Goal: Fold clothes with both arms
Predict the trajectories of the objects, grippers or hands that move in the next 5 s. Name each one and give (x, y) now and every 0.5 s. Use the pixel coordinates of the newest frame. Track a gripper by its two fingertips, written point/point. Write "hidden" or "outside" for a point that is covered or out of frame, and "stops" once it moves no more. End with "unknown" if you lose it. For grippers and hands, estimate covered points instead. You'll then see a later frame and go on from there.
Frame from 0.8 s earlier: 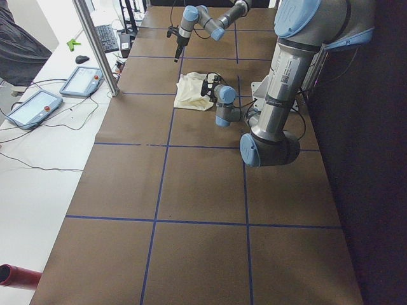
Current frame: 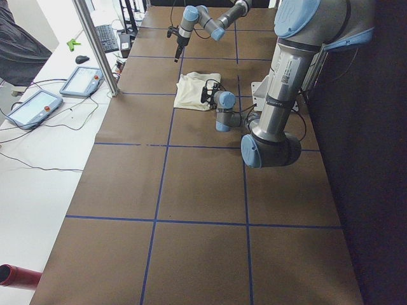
robot's left gripper: (210, 102)/(213, 88) (209, 97)/(212, 83) (204, 88)/(205, 73) (190, 95)/(194, 81) (172, 127)/(182, 115) (173, 174)/(180, 156) (171, 210)/(177, 188) (172, 216)/(178, 193) (176, 220)/(181, 197) (178, 225)/(182, 202) (177, 224)/(182, 201)
robot's right gripper: (176, 62)/(178, 55) (177, 62)/(180, 55) (177, 56)/(179, 49) (175, 35)/(175, 29) (185, 14)/(183, 7) (202, 11)/(201, 5) (205, 6)/(205, 1) (200, 2)/outside stops

